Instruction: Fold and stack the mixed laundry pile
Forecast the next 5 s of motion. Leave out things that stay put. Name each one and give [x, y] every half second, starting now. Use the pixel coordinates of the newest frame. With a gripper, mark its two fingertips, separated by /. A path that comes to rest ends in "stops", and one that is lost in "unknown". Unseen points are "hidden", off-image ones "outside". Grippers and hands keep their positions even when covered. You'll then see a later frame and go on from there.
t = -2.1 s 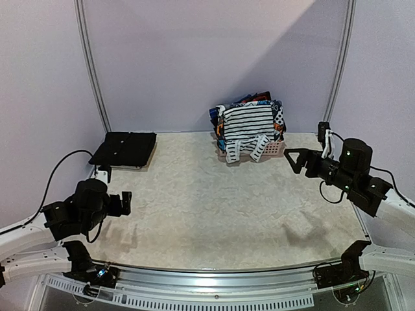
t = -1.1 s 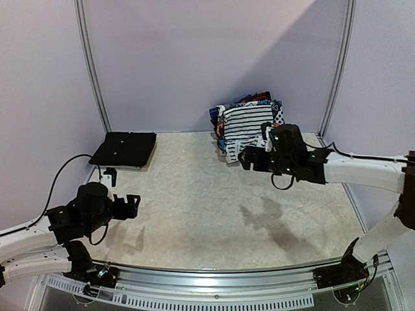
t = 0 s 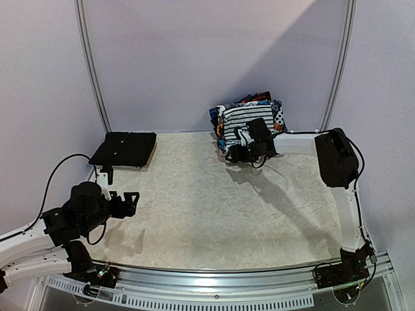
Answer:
black and white striped tank top: [248, 128] [248, 128] [248, 128] [246, 133] [237, 155] [226, 171] [212, 174] [220, 198] [226, 205] [222, 203] [202, 192]
robot's left gripper: [117, 194]/[139, 195] [117, 195]/[140, 196] [117, 195]/[140, 196] [117, 194]/[139, 195] [124, 189]/[145, 190] [140, 185]/[158, 188] [149, 182]/[161, 187] [160, 192]/[172, 197] [194, 186]/[207, 192] [237, 201]/[245, 220] [183, 195]/[193, 213]
robot's right gripper: [227, 158]/[238, 157] [224, 157]/[240, 156] [230, 157]/[235, 157] [237, 146]/[238, 146] [229, 100]/[230, 100] [211, 97]/[211, 97] [209, 84]/[210, 84] [248, 163]/[249, 163] [251, 168]/[252, 168] [245, 157]/[245, 157] [176, 140]/[177, 140]

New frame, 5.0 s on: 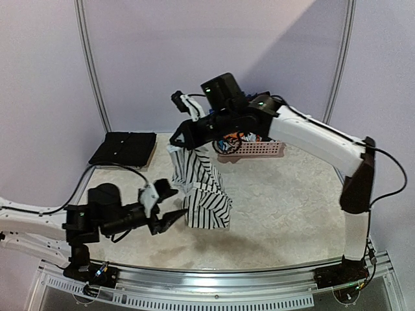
black and white striped tank top: [201, 192] [191, 199] [193, 201] [193, 201] [194, 201] [180, 201] [154, 206] [152, 209] [152, 209] [174, 200] [183, 200]
robot's left gripper: [178, 192]/[188, 210] [146, 198]/[158, 210] [151, 185]/[164, 192] [164, 199]/[175, 204] [173, 201]/[178, 203] [157, 177]/[158, 177] [128, 180]/[128, 180] [122, 185]/[122, 185] [121, 185]/[121, 185] [123, 179]/[123, 179] [125, 183]/[125, 183]
robot's right gripper: [172, 142]/[172, 142] [173, 172]/[183, 173] [191, 165]/[208, 163] [225, 179]/[244, 176] [229, 182]/[247, 179] [226, 196]/[242, 192] [211, 207]/[225, 204] [174, 223]/[186, 218] [174, 228]/[175, 227] [206, 198]/[207, 198] [253, 175]/[254, 175]

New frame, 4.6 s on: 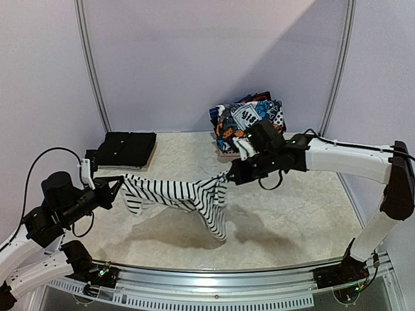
black and white striped tank top: [182, 198] [183, 201] [185, 204] [186, 205] [186, 205] [186, 205] [186, 205] [186, 205] [186, 205] [186, 204] [182, 197]
robot's left gripper: [123, 178]/[123, 178] [128, 188]/[128, 188] [131, 195]/[131, 195] [131, 194]/[131, 194] [131, 195]/[131, 195] [131, 195]/[131, 195] [131, 195]/[131, 195] [131, 195]/[131, 195] [131, 195]/[131, 195] [131, 196]/[131, 196] [125, 179]/[125, 179]
robot's right gripper: [227, 178]/[227, 178] [252, 175]/[259, 174] [239, 177]/[252, 174] [222, 212]/[234, 207] [222, 209]/[234, 205] [223, 208]/[234, 204] [222, 203]/[235, 199] [220, 204]/[231, 200] [226, 205]/[230, 204] [227, 204]/[227, 204] [235, 187]/[236, 186]

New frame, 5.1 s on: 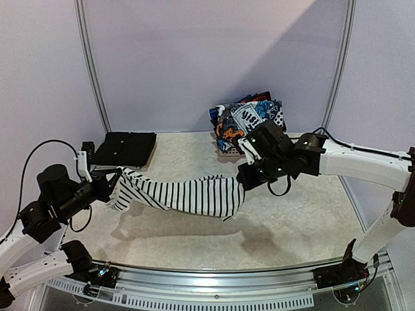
black and white striped tank top: [182, 195] [177, 177] [185, 181] [202, 200] [213, 213] [213, 213] [213, 213] [217, 213] [231, 216] [248, 220] [250, 220]
robot's left gripper: [121, 171]/[121, 171] [111, 134]/[111, 134] [91, 79]/[91, 79] [170, 123]/[171, 123] [163, 148]/[183, 145] [152, 171]/[171, 175] [149, 193]/[165, 197] [159, 205]/[174, 210] [181, 215]/[196, 221] [197, 218]/[213, 226] [208, 189]/[222, 199]
robot's right gripper: [238, 179]/[238, 179] [245, 143]/[246, 143] [277, 90]/[278, 89] [271, 129]/[272, 129] [257, 148]/[273, 148] [253, 189]/[269, 187] [236, 204]/[247, 204] [230, 206]/[239, 207] [246, 205]/[254, 207] [273, 210]/[283, 212] [272, 198]/[283, 200]

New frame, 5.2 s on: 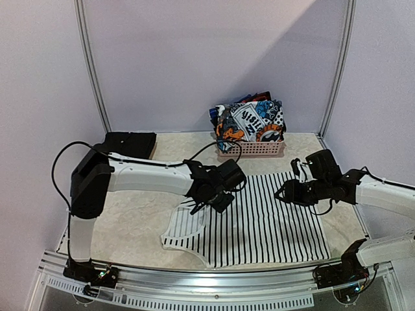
black and white striped tank top: [250, 220] [250, 220] [249, 220] [247, 218] [241, 214] [236, 212] [230, 210] [226, 208] stops
robot's left gripper: [213, 191]/[224, 201] [207, 191]/[215, 200] [207, 191]/[207, 191] [189, 176]/[189, 176] [181, 166]/[183, 168] [164, 149]/[170, 162] [151, 153]/[158, 169] [153, 160]/[163, 178] [144, 164]/[160, 173] [152, 191]/[168, 200] [167, 227]/[178, 237]
robot's right gripper: [275, 196]/[286, 198] [277, 202]/[287, 205] [277, 202]/[287, 204] [277, 204]/[287, 206] [276, 206]/[286, 208] [276, 207]/[286, 209] [275, 207]/[285, 209] [275, 206]/[285, 209] [274, 208]/[283, 210] [278, 217]/[290, 219] [286, 227]/[302, 231]

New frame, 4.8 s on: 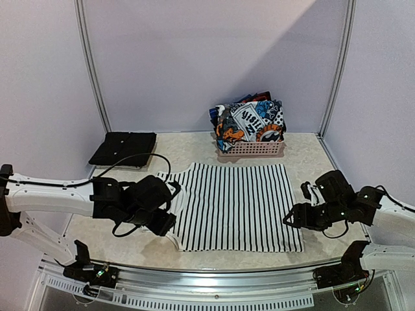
robot's left gripper: [161, 213]/[175, 224] [169, 242]/[179, 253] [172, 250]/[179, 259] [176, 250]/[182, 257] [181, 251]/[182, 253] [182, 251]/[182, 251] stops
robot's right gripper: [283, 222]/[299, 224] [287, 235]/[303, 238] [287, 236]/[304, 239] [287, 238]/[304, 242] [287, 241]/[304, 245] [287, 243]/[304, 247] [293, 248]/[308, 251] [294, 250]/[302, 252] [297, 250]/[300, 251] stops

